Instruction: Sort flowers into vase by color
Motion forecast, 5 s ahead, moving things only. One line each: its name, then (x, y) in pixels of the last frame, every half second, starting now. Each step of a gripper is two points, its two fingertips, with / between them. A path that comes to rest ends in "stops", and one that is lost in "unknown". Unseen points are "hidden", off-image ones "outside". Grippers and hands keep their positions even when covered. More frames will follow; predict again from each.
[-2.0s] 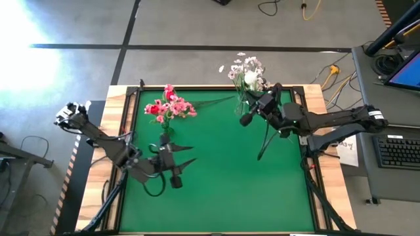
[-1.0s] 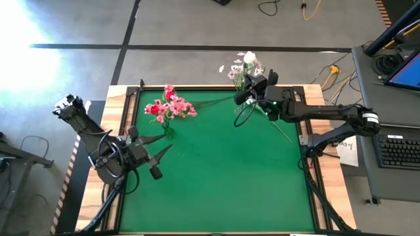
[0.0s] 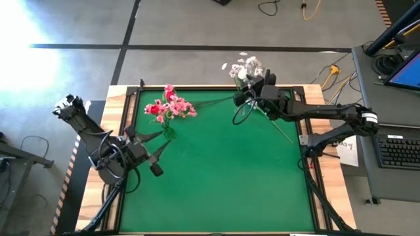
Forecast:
robot's left gripper: (164, 132)/(170, 140) (166, 136)/(172, 144) (173, 146)/(177, 155) stops
robot's right gripper: (240, 78)/(246, 75) (242, 82)/(252, 76) (244, 89)/(256, 81) (243, 94)/(255, 85) (245, 97)/(256, 87) (243, 112)/(251, 100) (240, 128)/(247, 115) (242, 147)/(246, 135) (261, 144)/(268, 136) (271, 134)/(279, 128) (271, 131)/(278, 125)

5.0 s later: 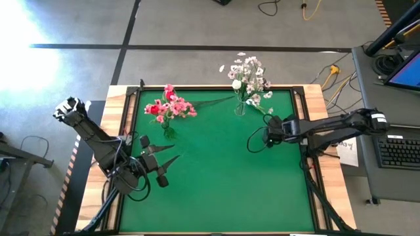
robot's right gripper: (271, 131)/(278, 125) (271, 127)/(279, 121) (269, 129)/(277, 123) (271, 131)/(278, 126) (271, 131)/(275, 128) (270, 129)/(271, 129) (273, 133)/(273, 133) (273, 137)/(273, 137) (265, 125)/(267, 124) (264, 123)/(270, 119) (262, 119)/(267, 115)

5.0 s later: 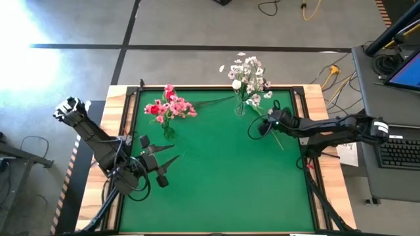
white tulip: (266, 123) (266, 123) (266, 123) (266, 124) (266, 126) (265, 131) (265, 136) (255, 146) (247, 155) (246, 156) (241, 154)
robot's right gripper: (262, 119)/(267, 115) (261, 119)/(266, 115) (263, 122)/(268, 118) (264, 122)/(265, 121) (263, 126)/(263, 126) (265, 127)/(265, 127) (265, 132)/(265, 132) (254, 144)/(254, 144) (241, 154)/(244, 149) (235, 155)/(239, 148) (234, 150)/(234, 149)

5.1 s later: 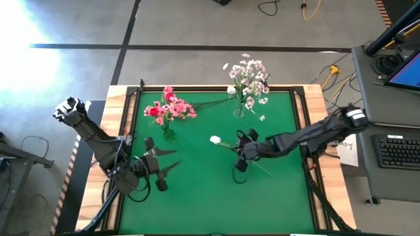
white tulip: (240, 154) (236, 153) (243, 119) (250, 83) (252, 74) (251, 72) (248, 72) (246, 74) (243, 75) (240, 80) (235, 85)
robot's left gripper: (178, 152)/(181, 161) (197, 164)/(198, 173) (203, 164)/(203, 173) (197, 153)/(200, 162) (195, 150)/(198, 159) (192, 146)/(196, 156) stops
robot's right gripper: (232, 149)/(232, 149) (225, 147)/(225, 147) (240, 105)/(240, 104) (250, 75)/(250, 75) (253, 67)/(253, 67) (253, 63)/(254, 63) (249, 65)/(249, 65) (249, 63)/(250, 63) (243, 68)/(243, 67) (240, 72)/(245, 70) (243, 77)/(254, 71)

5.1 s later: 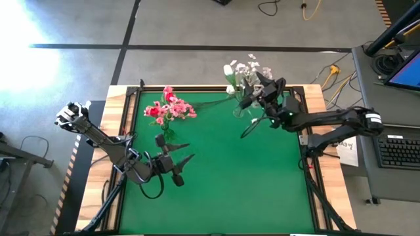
robot's left gripper: (191, 145)/(195, 154) (190, 142)/(194, 151) (189, 138)/(194, 148) (189, 139)/(194, 148) (189, 139)/(194, 148) (189, 139)/(194, 148) (217, 139)/(221, 148) (233, 119)/(239, 127) (236, 106)/(246, 116) (238, 97)/(247, 105) (239, 90)/(246, 97)
robot's right gripper: (244, 78)/(255, 72) (248, 79)/(259, 72) (243, 80)/(255, 73) (235, 78)/(250, 70) (239, 81)/(254, 73) (238, 78)/(252, 74) (237, 79)/(252, 75) stops

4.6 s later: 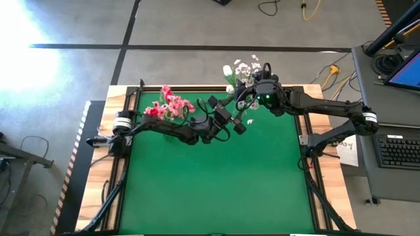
robot's left gripper: (238, 94)/(246, 102) (239, 90)/(245, 96) (241, 92)/(242, 93) (242, 93)/(242, 93) (241, 93)/(241, 93) (241, 94)/(241, 94) (238, 92)/(244, 98) (235, 93)/(244, 102) (232, 91)/(241, 101) (231, 97)/(239, 108) (225, 113)/(232, 127)

